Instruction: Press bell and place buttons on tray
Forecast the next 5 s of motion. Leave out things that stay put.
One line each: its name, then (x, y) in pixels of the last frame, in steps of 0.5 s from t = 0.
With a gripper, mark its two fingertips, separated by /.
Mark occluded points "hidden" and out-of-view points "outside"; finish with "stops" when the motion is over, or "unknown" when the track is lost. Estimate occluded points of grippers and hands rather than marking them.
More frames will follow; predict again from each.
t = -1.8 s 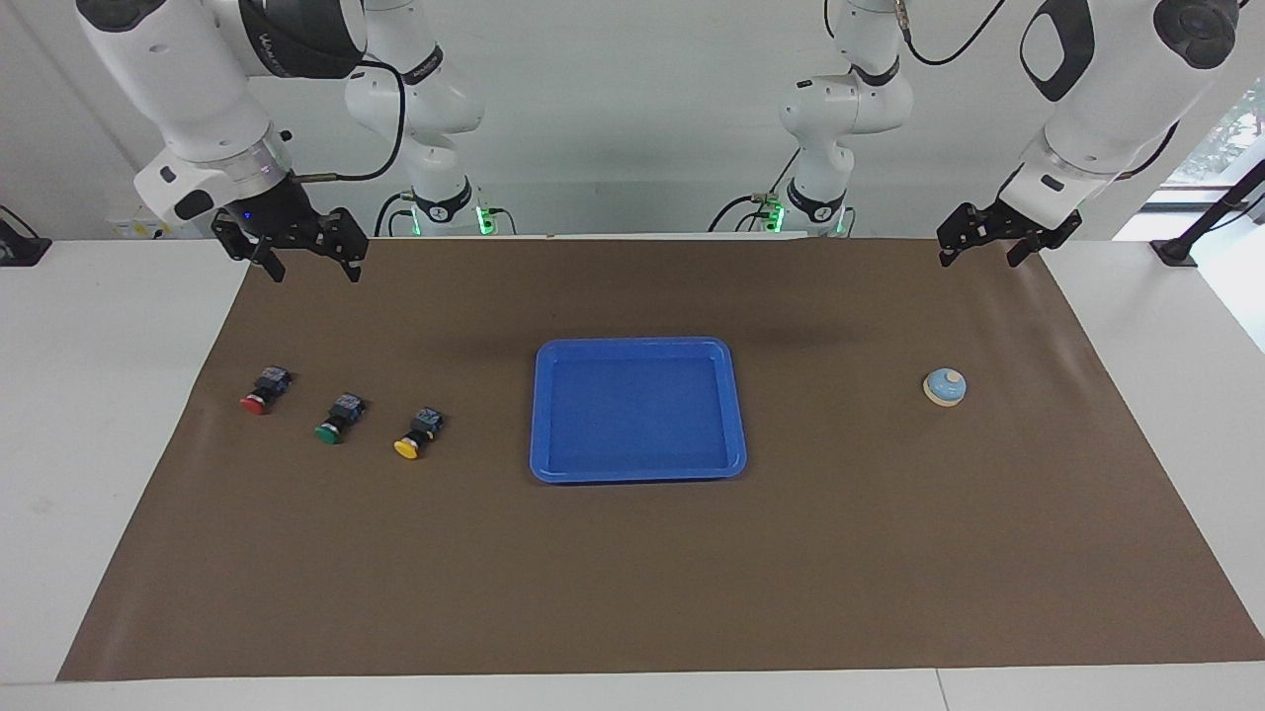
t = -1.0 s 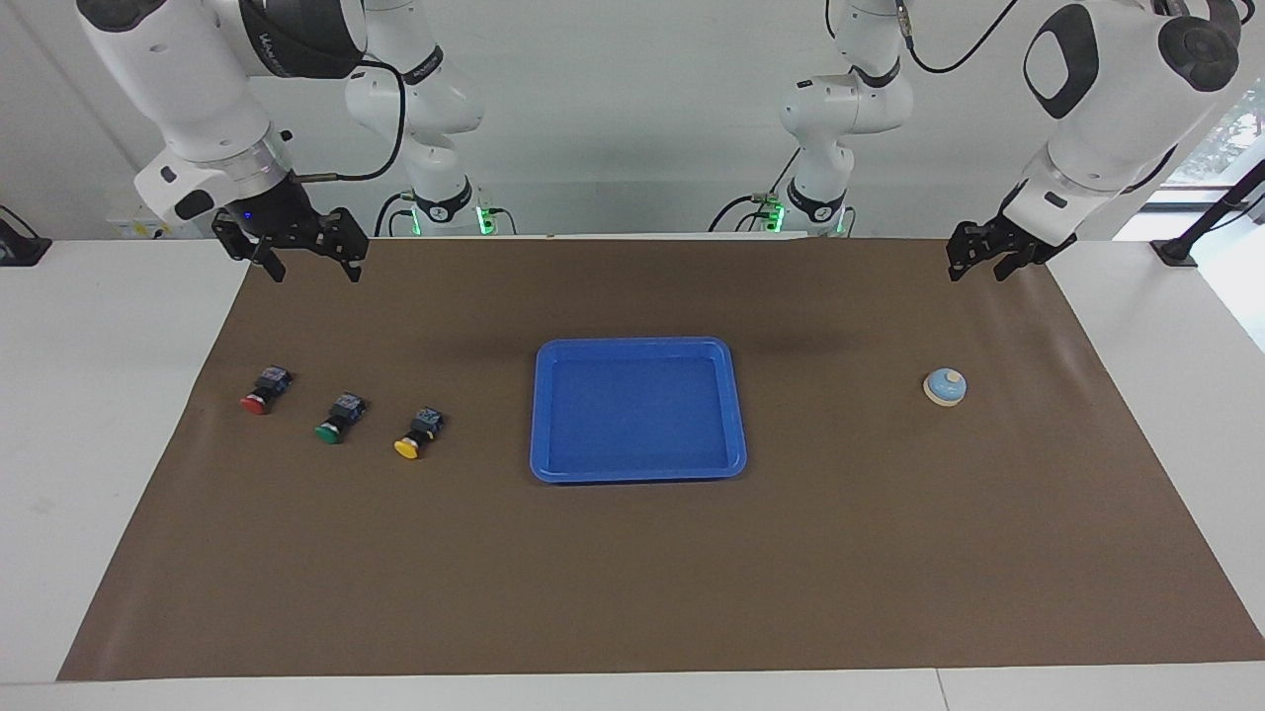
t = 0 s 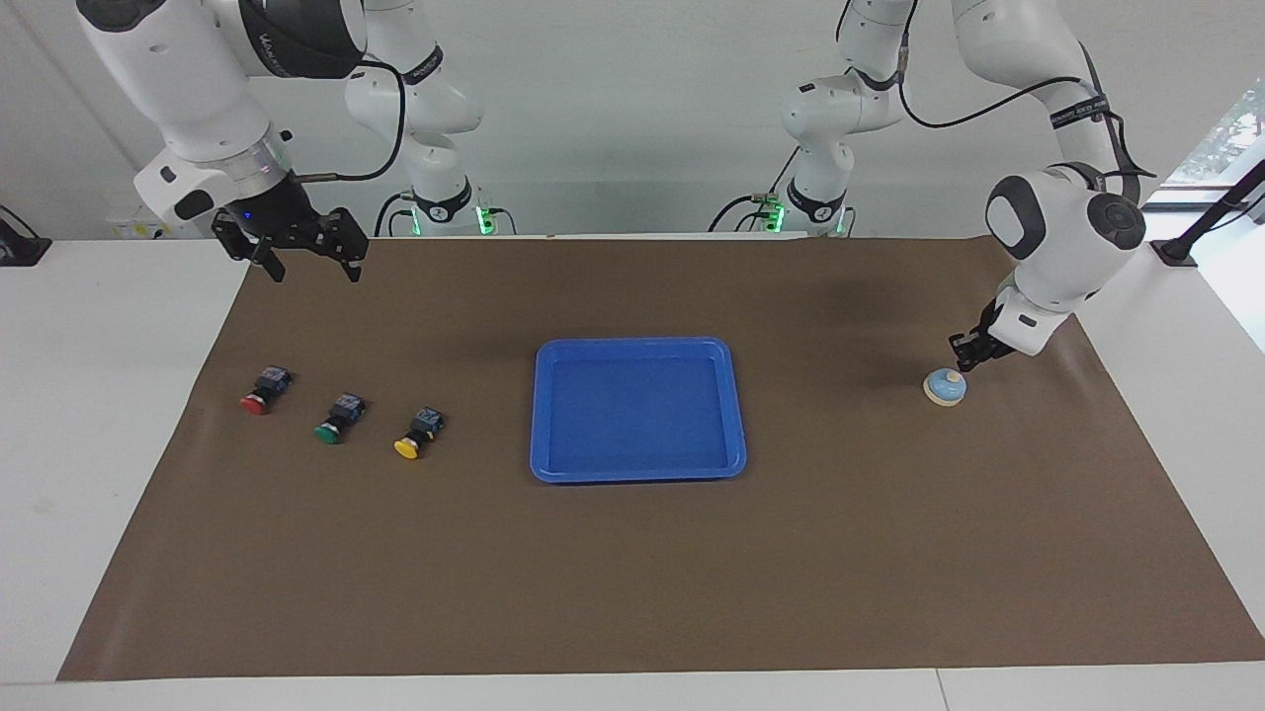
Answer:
yellow push button: (417, 434) (417, 434) (417, 434) (417, 434) (417, 434) (417, 434) (417, 434) (417, 434) (417, 434) (414, 434) (452, 417)
robot's left gripper: (967, 366)/(968, 366) (957, 376)/(957, 376) (978, 343)/(983, 342) (977, 274)/(1030, 271) (973, 266)/(1035, 263) (959, 266)/(1022, 264) stops
robot's right gripper: (283, 276)/(353, 276) (283, 276)/(353, 276) (283, 276)/(353, 276) (283, 276)/(353, 276) (282, 276)/(353, 276) (288, 276)/(357, 278) (373, 334)/(429, 344) (391, 405)/(439, 417) (395, 423)/(442, 436) (411, 432)/(432, 438) (447, 412)/(472, 416)

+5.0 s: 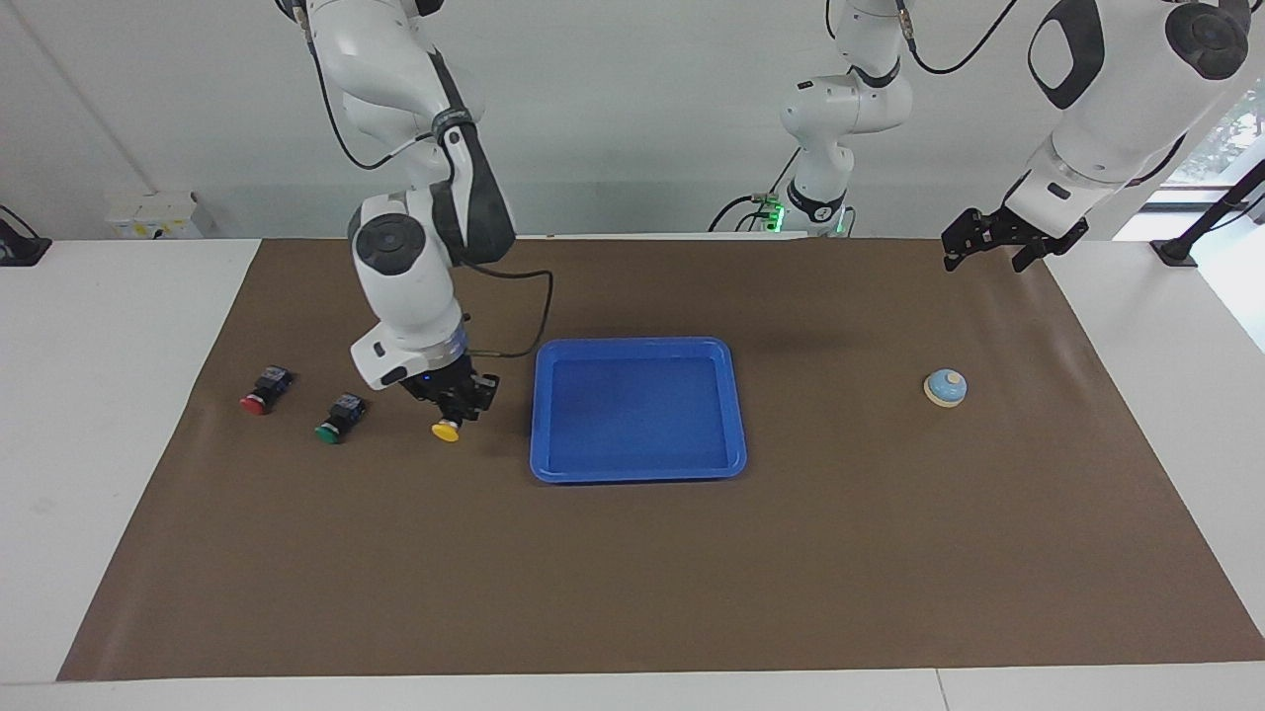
yellow push button: (453, 417) (533, 415) (575, 419) stops
green push button: (340, 419) (340, 419) (340, 419) (340, 419) (340, 419) (340, 419) (340, 419) (340, 419) (350, 408) (487, 378) (576, 387)
robot's right gripper: (450, 412)/(474, 416) (556, 403)/(580, 401) (564, 425)/(587, 421) (556, 422)/(597, 415) (435, 398)/(494, 405) (310, 399)/(363, 415) (319, 402)/(366, 418) (333, 412)/(364, 423) (342, 400)/(362, 407) (471, 372)/(496, 377) (592, 370)/(617, 370)

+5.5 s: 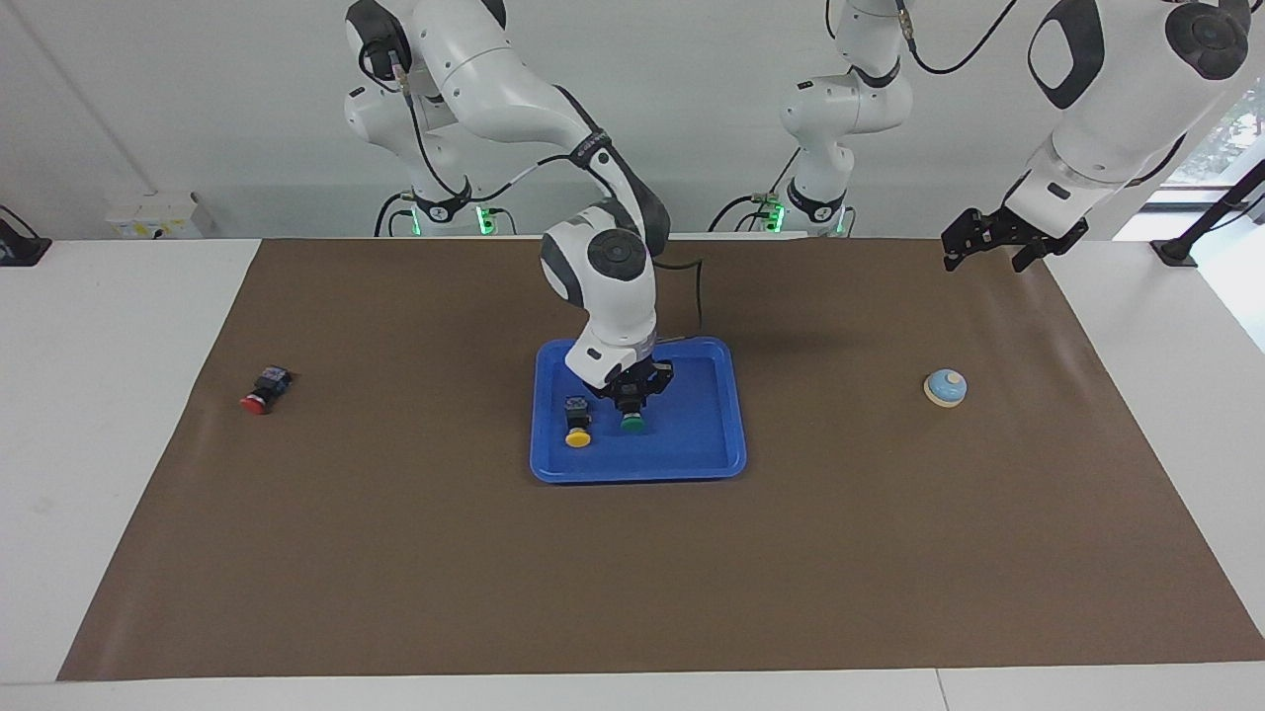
red push button: (265, 391) (265, 391) (265, 391) (265, 391) (265, 391) (265, 391) (256, 389) (270, 394) (358, 397) (526, 381) (652, 381)
robot's right gripper: (618, 405)/(641, 403) (609, 403)/(648, 401) (466, 378)/(525, 388) (293, 385)/(348, 401) (243, 375)/(288, 393) (241, 363)/(282, 381) (249, 374)/(279, 387) (266, 381)/(286, 388) (328, 381)/(353, 388) (535, 360)/(561, 365) (656, 373)/(682, 372)

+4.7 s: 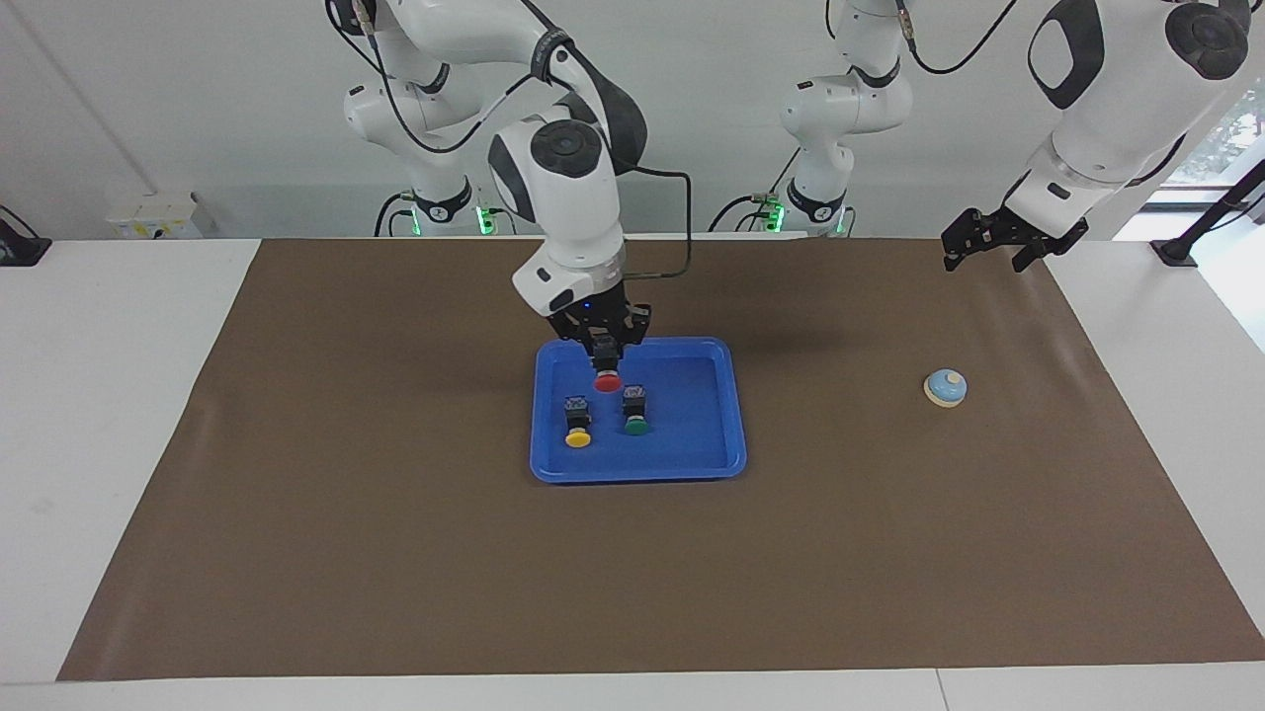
red push button: (605, 367) (686, 390) stops
robot's right gripper: (593, 353)/(620, 355) (671, 382)/(696, 381) (673, 395)/(696, 393) (673, 380)/(710, 382) (605, 377)/(659, 390) (422, 372)/(483, 383) (315, 324)/(382, 327) (281, 259)/(349, 262) (272, 267)/(341, 271) stops

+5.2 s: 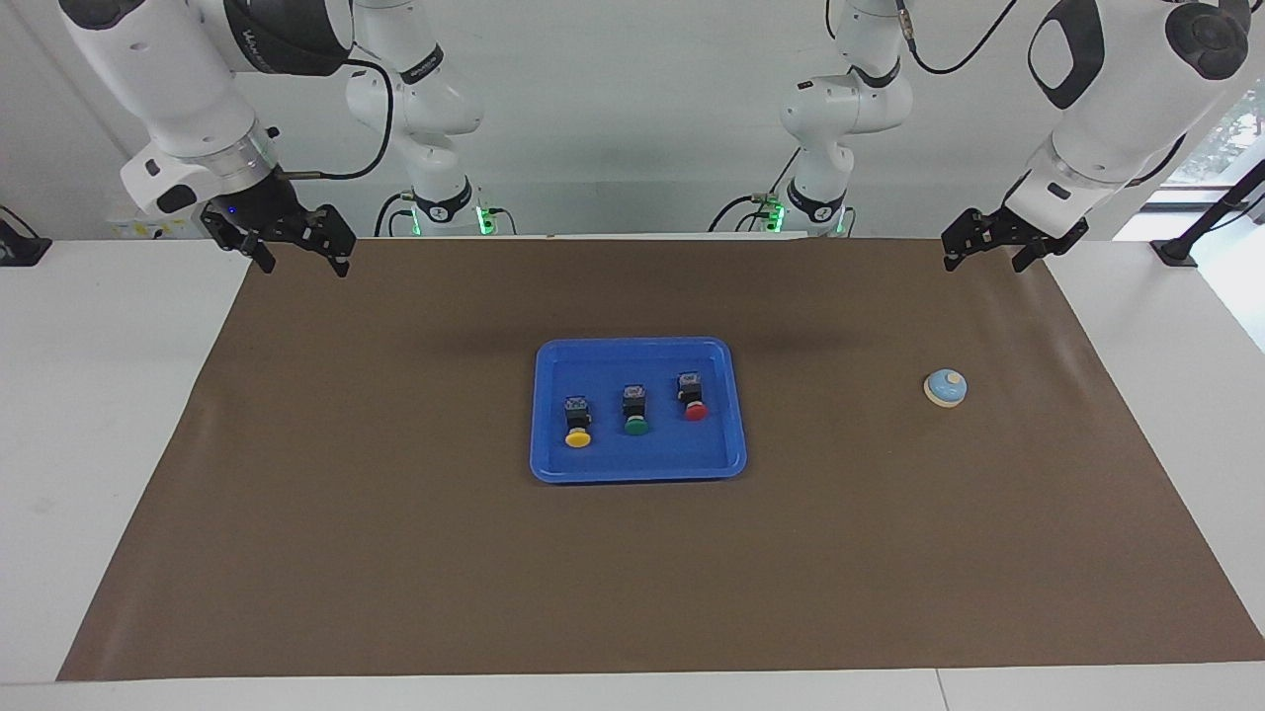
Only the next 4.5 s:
robot's left gripper: (953, 264)/(1017, 263) (953, 264)/(1017, 263) (943, 258)/(995, 257) (973, 316)/(974, 316) (961, 360)/(962, 360) (959, 372)/(960, 372) (959, 356)/(974, 354) (961, 279)/(1021, 274) (949, 281)/(1011, 280) (943, 285)/(1005, 284)

